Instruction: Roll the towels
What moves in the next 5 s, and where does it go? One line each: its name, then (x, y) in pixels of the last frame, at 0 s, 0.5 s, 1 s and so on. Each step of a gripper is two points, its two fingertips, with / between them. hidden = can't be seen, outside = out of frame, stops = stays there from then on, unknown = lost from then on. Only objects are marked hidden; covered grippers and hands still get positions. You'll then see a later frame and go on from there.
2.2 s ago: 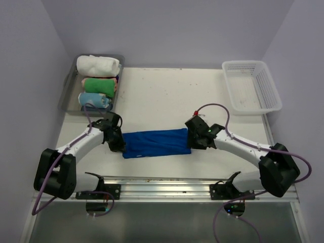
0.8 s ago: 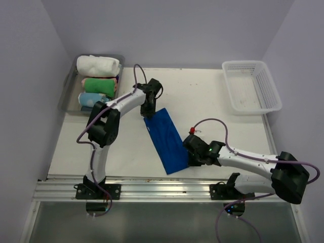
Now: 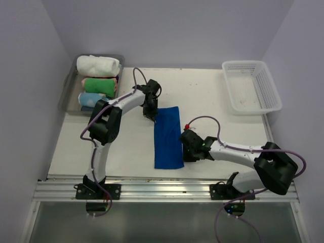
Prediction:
dark blue towel: (169, 138) (167, 137) (167, 137) (167, 136) (168, 135) (168, 131) (168, 129) stops
robot's left gripper: (154, 120)/(154, 120) (144, 120)/(148, 120) (146, 158)/(154, 158) (152, 165)/(156, 165) (156, 161)/(156, 161) (156, 151)/(156, 151) (157, 144)/(157, 144) (152, 144)/(159, 143) (156, 137)/(156, 137) (158, 141)/(158, 141) (159, 140)/(159, 140)
robot's right gripper: (184, 160)/(184, 160) (185, 158)/(187, 158) (177, 162)/(182, 162) (177, 165)/(181, 165) (180, 163)/(180, 163) (181, 155)/(181, 155) (182, 146)/(182, 146) (178, 140)/(182, 140) (180, 136)/(181, 136) (178, 142)/(178, 142) (178, 142)/(178, 142)

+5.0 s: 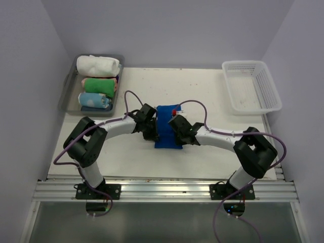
dark blue towel: (169, 127) (172, 133) (173, 133) (173, 133) (172, 136) (171, 137) (171, 138) stops
robot's left gripper: (159, 140)/(159, 140) (154, 135)/(154, 135) (147, 121)/(149, 120) (132, 127)/(135, 126) (134, 141)/(143, 136) (144, 147)/(154, 141) (152, 145)/(152, 145) (150, 147)/(151, 146) (151, 145)/(151, 145) (143, 140)/(148, 135) (146, 138)/(147, 137)
robot's right gripper: (178, 142)/(178, 142) (172, 155)/(172, 155) (159, 148)/(168, 142) (158, 153)/(164, 146) (158, 152)/(159, 152) (158, 151)/(159, 151) (157, 154)/(162, 151) (148, 154)/(154, 146) (154, 151)/(154, 151) (152, 149)/(153, 148) (153, 147)/(153, 147)

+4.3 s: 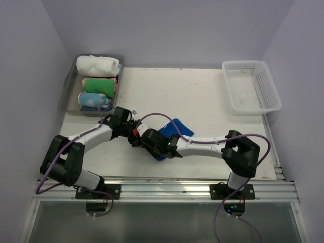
robot's left gripper: (147, 145)/(152, 141) (142, 139)/(147, 136) (147, 138)/(148, 137) (150, 142)/(151, 141) (151, 141)/(152, 140) (151, 139)/(152, 139) (154, 138)/(154, 138) (155, 138)/(156, 138) (155, 137)/(156, 137) (153, 134)/(159, 131) (146, 132)/(153, 127)
robot's right gripper: (152, 150)/(153, 150) (151, 148)/(152, 148) (154, 148)/(154, 148) (155, 149)/(155, 149) (159, 144)/(162, 142) (160, 147)/(161, 146) (163, 148)/(163, 148) (157, 154)/(163, 147) (158, 155)/(164, 147) (162, 150)/(163, 149) (162, 150)/(163, 149)

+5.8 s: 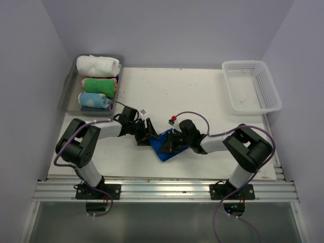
dark blue towel: (171, 143) (171, 144) (171, 144) (171, 143) (173, 141) (171, 143) (171, 147) (171, 147) (171, 147) (169, 147) (162, 147)
robot's left gripper: (152, 144)/(160, 139) (155, 143)/(159, 140) (156, 141)/(159, 139) (154, 143)/(161, 139) (150, 135)/(160, 130) (153, 138)/(163, 132) (157, 140)/(164, 136) (159, 140)/(160, 140) (158, 141)/(159, 140) (157, 141)/(159, 140) (137, 130)/(145, 125)
robot's right gripper: (159, 152)/(159, 152) (161, 146)/(170, 143) (154, 154)/(162, 147) (162, 150)/(164, 149) (167, 148)/(169, 147) (165, 148)/(167, 148) (164, 150)/(165, 150) (168, 146)/(175, 145) (155, 150)/(165, 142) (165, 152)/(167, 150) (155, 151)/(157, 150)

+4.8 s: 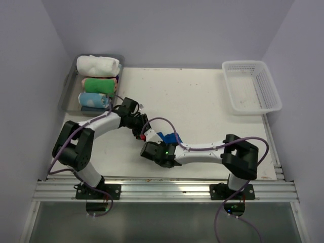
dark blue towel: (167, 146) (155, 149) (153, 151) (153, 151) hidden (153, 149) (155, 147) (154, 146) (151, 148) stops
robot's left gripper: (150, 138)/(155, 135) (135, 137)/(145, 131) (135, 147)/(146, 140) (145, 146)/(150, 143) (145, 144)/(150, 142) (145, 145)/(150, 142) (142, 144)/(152, 138) (144, 145)/(155, 138) (146, 148)/(156, 142) (147, 151)/(157, 145) (151, 149)/(154, 148)
robot's right gripper: (164, 152)/(166, 151) (151, 151)/(153, 150) (150, 153)/(152, 153) (151, 153)/(156, 152) (142, 149)/(153, 141) (150, 157)/(156, 151) (156, 152)/(160, 150) (153, 153)/(156, 153) (150, 154)/(152, 155) stops

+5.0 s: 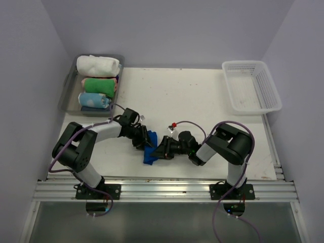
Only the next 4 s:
dark blue towel: (150, 148) (141, 118) (131, 89) (113, 68) (102, 72) (98, 71) stops
robot's left gripper: (151, 149)/(154, 148) (154, 142)/(157, 140) (143, 100)/(146, 98) (113, 69)/(115, 66) (104, 76)/(104, 72) (101, 70)/(100, 67) (99, 75)/(98, 69) (100, 80)/(98, 67) (94, 76)/(93, 63)
robot's right gripper: (150, 155)/(152, 156) (153, 146)/(160, 146) (171, 135)/(183, 133) (173, 138)/(186, 136) (172, 140)/(185, 139) stops

